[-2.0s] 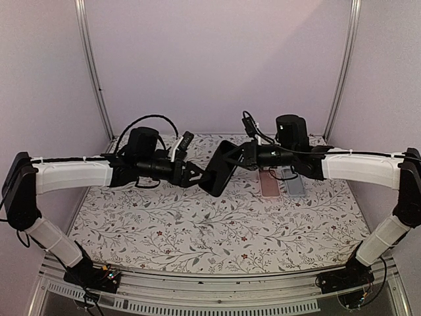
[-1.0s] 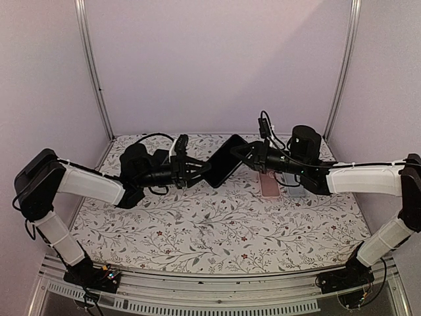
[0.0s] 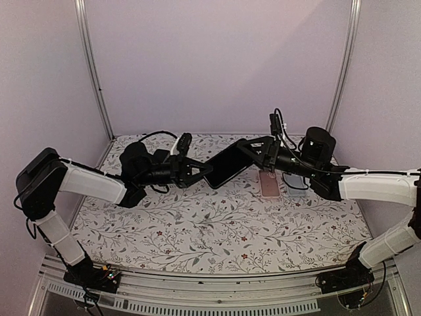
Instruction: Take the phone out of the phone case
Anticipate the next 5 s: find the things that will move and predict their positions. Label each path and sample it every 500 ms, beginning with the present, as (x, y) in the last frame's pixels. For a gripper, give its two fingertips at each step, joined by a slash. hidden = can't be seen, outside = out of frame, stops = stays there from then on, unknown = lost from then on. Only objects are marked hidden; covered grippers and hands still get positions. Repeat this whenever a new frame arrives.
white phone with black screen: (228, 164) (228, 164) (228, 157) (227, 155) (226, 148) stops
black phone case: (228, 164) (228, 164) (228, 157) (227, 155) (226, 148) stops
robot's left gripper: (212, 169)/(212, 168) (210, 169)/(210, 168) (209, 162)/(208, 161) (208, 161)/(208, 160) (204, 150)/(203, 149) stops
robot's right gripper: (239, 144)/(242, 151) (252, 144)/(253, 149) (256, 153)/(255, 155) (256, 152)/(256, 155) (256, 157)/(256, 161) (264, 150)/(262, 153) (260, 140)/(259, 143) (257, 139)/(256, 143) stops

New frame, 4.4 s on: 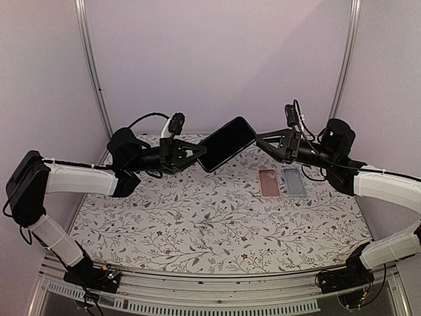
white phone with black screen: (226, 145) (225, 145) (225, 146) (224, 147) (224, 146) (223, 144) (224, 143) (227, 142) (231, 142) (233, 146) (234, 152)
black phone case: (226, 145) (225, 145) (225, 146) (224, 147) (224, 146) (223, 144) (224, 143) (227, 142) (231, 142) (233, 146) (234, 152)
robot's left gripper: (207, 152)/(206, 151) (207, 151)/(206, 150) (207, 152)/(206, 151) (205, 152)/(205, 151) (205, 150)/(204, 149) (205, 150)/(204, 148) (206, 150)/(205, 149) (208, 150)/(207, 149) (212, 150)/(212, 149) (216, 154)/(215, 153) (218, 159)/(219, 156)
robot's right gripper: (257, 138)/(258, 143) (257, 139)/(258, 144) (256, 140)/(257, 146) (255, 143)/(255, 147) (254, 142)/(254, 146) (255, 143)/(254, 147) (252, 141)/(252, 147) (248, 140)/(248, 146) (235, 147)/(233, 153) (237, 152)/(236, 154) (238, 157)/(237, 158)

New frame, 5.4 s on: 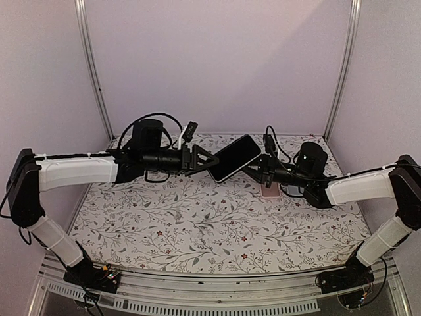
white phone with black screen: (234, 159) (232, 168) (229, 167) (226, 170) (224, 172) (222, 175) (217, 175) (214, 176) (211, 174) (191, 169) (184, 173)
black phone case: (234, 159) (232, 168) (229, 167) (226, 171) (225, 173) (223, 177) (223, 181) (225, 182) (227, 181) (236, 167) (237, 176)
robot's left gripper: (211, 166)/(219, 161) (202, 159)/(216, 159) (216, 165)/(238, 176) (210, 168)/(233, 182) (208, 169)/(228, 183) (207, 174)/(226, 186) (209, 172)/(218, 175) (213, 176)/(215, 177) (208, 174)/(209, 174) (191, 170)/(193, 171) (184, 177)/(185, 177)
robot's right gripper: (238, 164)/(238, 165) (237, 173)/(237, 174) (233, 172)/(233, 174) (229, 175)/(229, 177) (227, 176)/(228, 178) (226, 180)/(227, 182) (228, 186)/(230, 188) (228, 185)/(229, 186) (233, 183)/(234, 185) (241, 169)/(243, 170) (243, 178)/(245, 179)

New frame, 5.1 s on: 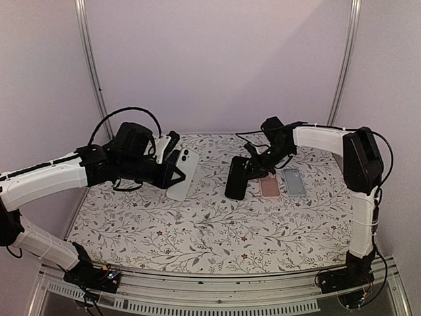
white phone with black screen: (183, 174) (178, 172) (176, 175) (175, 175) (173, 174) (169, 170) (162, 161) (161, 162) (162, 161) (164, 164) (164, 167)
black phone case: (237, 178) (240, 183) (242, 183) (245, 186) stops
robot's left gripper: (183, 177)/(184, 177) (178, 175)/(179, 175) (176, 177)/(177, 178) (175, 177)/(177, 178) (173, 176)/(174, 176) (169, 172)/(170, 172) (162, 161)/(162, 161) (163, 163)/(163, 162) (163, 162)/(163, 162) (164, 165)/(164, 164) (165, 170)/(164, 170)
robot's right gripper: (244, 178)/(245, 179) (247, 183)/(249, 184) (249, 182)/(253, 183) (253, 182)/(261, 183) (252, 177)/(263, 178) (241, 156)/(257, 158) (201, 147)/(220, 149) (173, 150)/(184, 152) (169, 152)/(174, 156) (169, 150)/(171, 152) (170, 153)/(171, 154)

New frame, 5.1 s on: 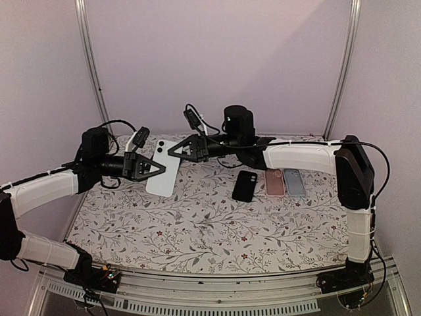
white phone with black screen: (164, 168) (164, 169) (166, 170) (177, 167) (193, 158) (202, 153) (210, 170) (208, 179) (207, 181) (205, 184) (202, 186)
robot's left gripper: (165, 170)/(164, 170) (165, 171)/(164, 170) (165, 171)/(164, 169) (162, 172)/(164, 166) (143, 167)/(151, 159) (138, 176)/(148, 167) (133, 181)/(142, 172) stops
robot's right gripper: (170, 153)/(171, 153) (170, 153)/(171, 154) (171, 154)/(171, 155) (182, 153)/(183, 153) (196, 146)/(198, 145) (198, 146)/(200, 144) (198, 160)/(199, 158) (198, 168)/(198, 166) (196, 169)/(197, 167) (192, 176)/(194, 169) (189, 184)/(192, 175)

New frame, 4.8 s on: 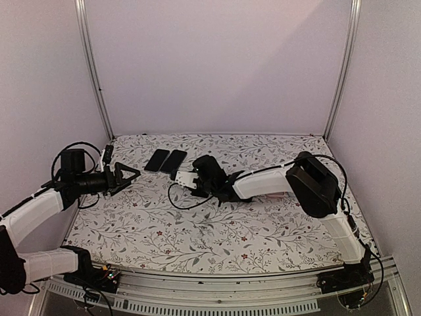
white phone with black screen: (203, 186) (199, 185) (197, 186) (202, 178) (203, 176) (203, 176) (203, 176) (203, 176) (199, 174) (199, 171) (197, 168)
robot's right gripper: (190, 182)/(193, 174) (185, 183)/(189, 173) (182, 189)/(191, 173) (182, 172)/(201, 161) (204, 175)/(224, 178) (209, 174)/(228, 182) (208, 175)/(226, 184) (197, 171)/(213, 183) (188, 171)/(204, 184) (194, 164)/(210, 177) (193, 158)/(208, 170)

